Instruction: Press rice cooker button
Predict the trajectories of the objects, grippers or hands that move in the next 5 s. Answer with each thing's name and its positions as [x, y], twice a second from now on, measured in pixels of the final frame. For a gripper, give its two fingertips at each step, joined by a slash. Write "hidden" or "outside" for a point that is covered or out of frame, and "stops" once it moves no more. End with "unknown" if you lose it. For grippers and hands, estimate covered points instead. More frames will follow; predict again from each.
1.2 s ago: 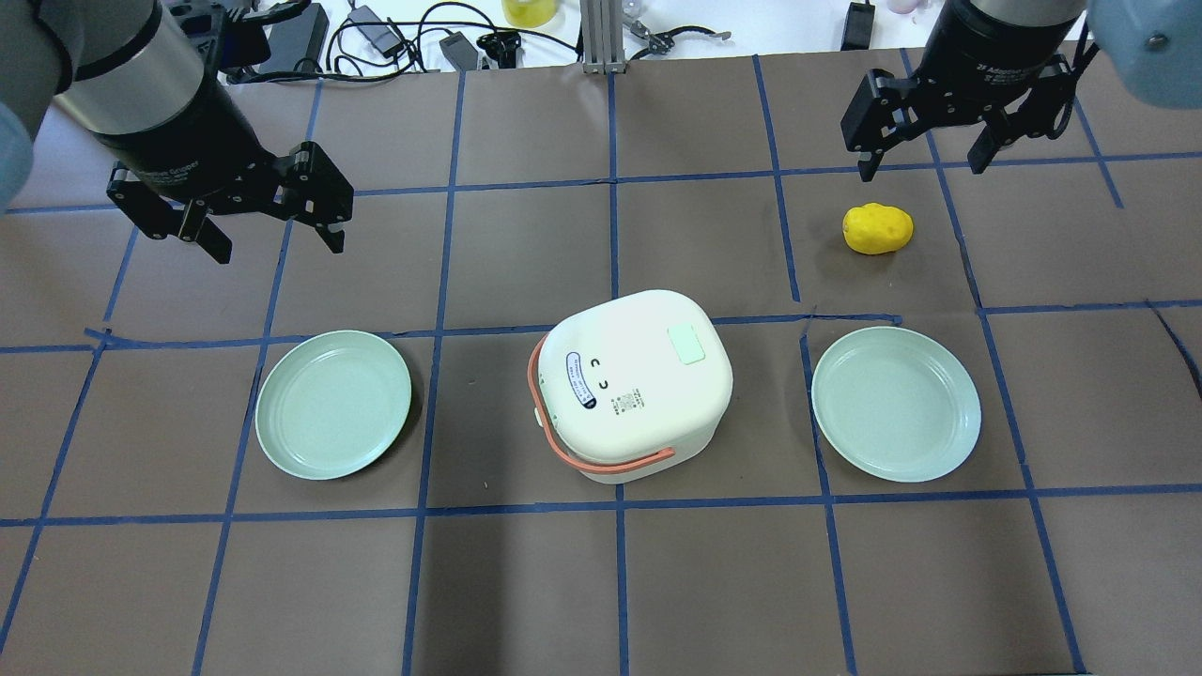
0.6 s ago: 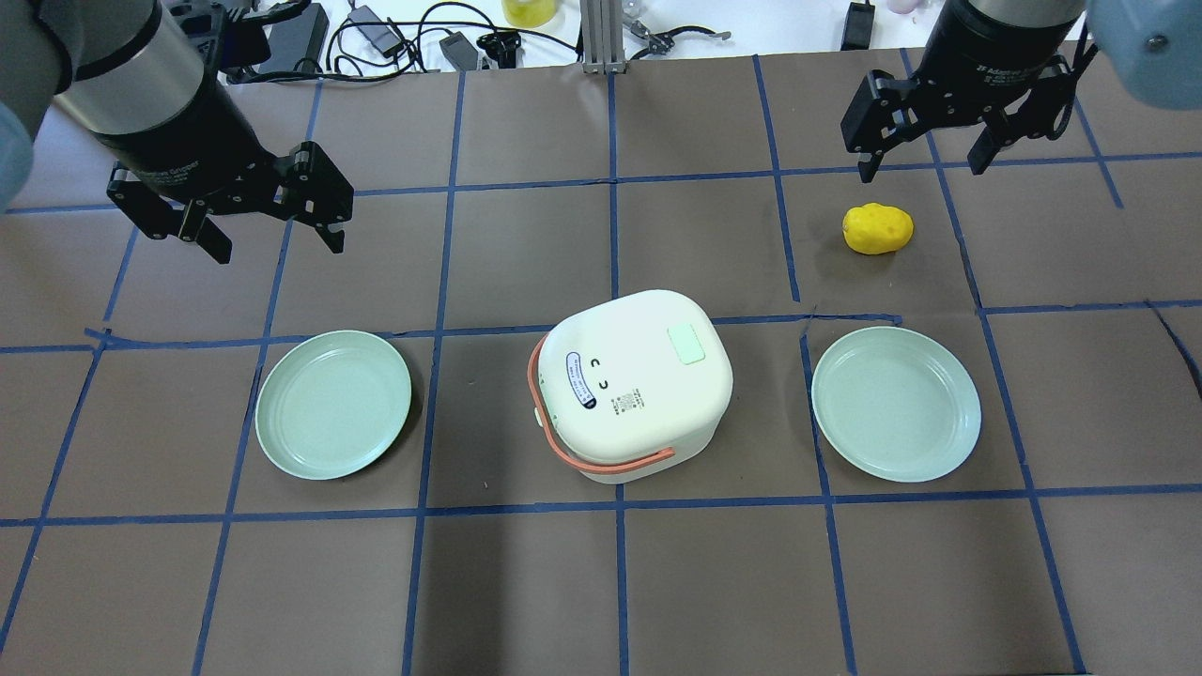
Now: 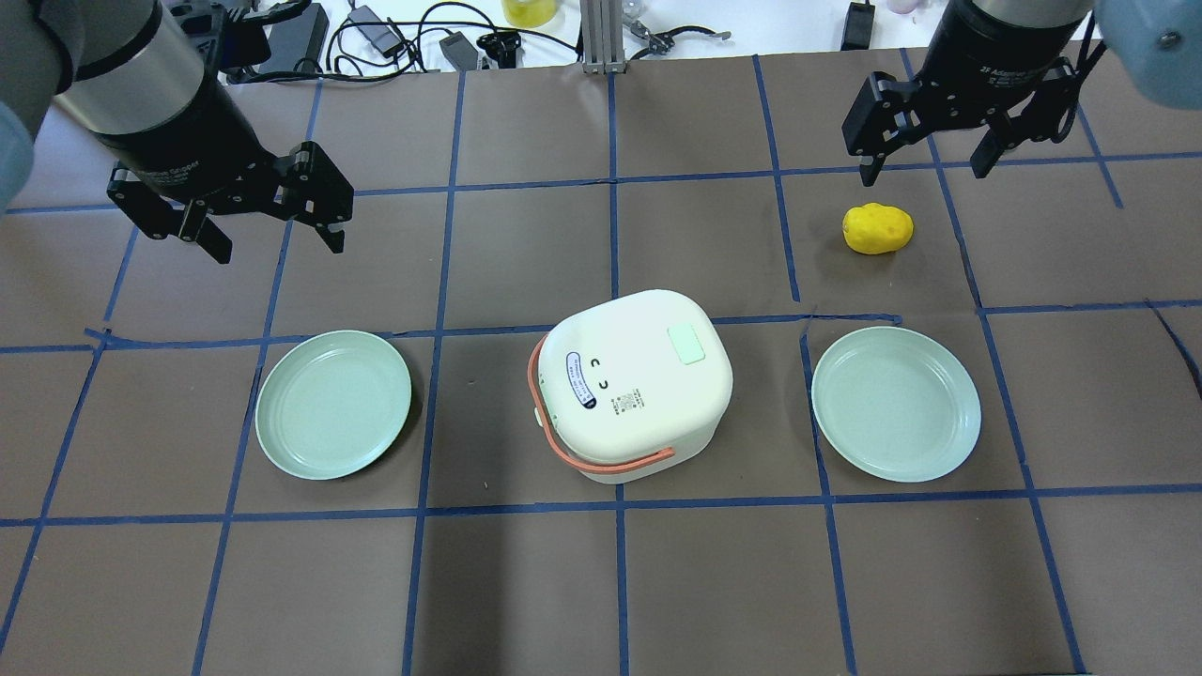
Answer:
robot's right gripper: [870, 176]/[973, 169] [871, 180]/[974, 172] [866, 178]/[964, 172] [817, 202]/[860, 200] [735, 252]/[742, 251] [705, 294]/[706, 294] [694, 319]/[694, 318] [692, 325]/[693, 325] [689, 329]/[689, 329] [684, 332]/[684, 332] [682, 322]/[682, 322]

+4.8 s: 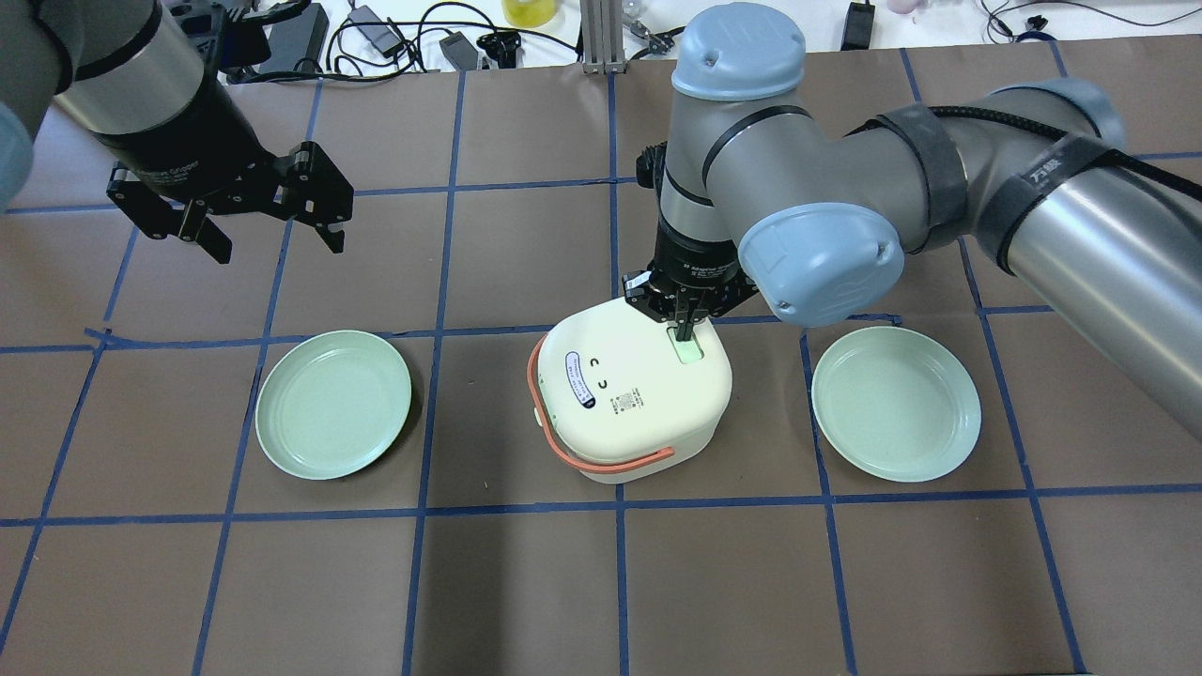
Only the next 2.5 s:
white rice cooker lid: [635, 376] [631, 364] [585, 357] [552, 359] stops
robot's right gripper: [682, 329]/[683, 329] [676, 294]/[687, 294] [639, 207]/[724, 212] [732, 149]/[839, 150] [831, 134]/[936, 134] [850, 143]/[955, 141]

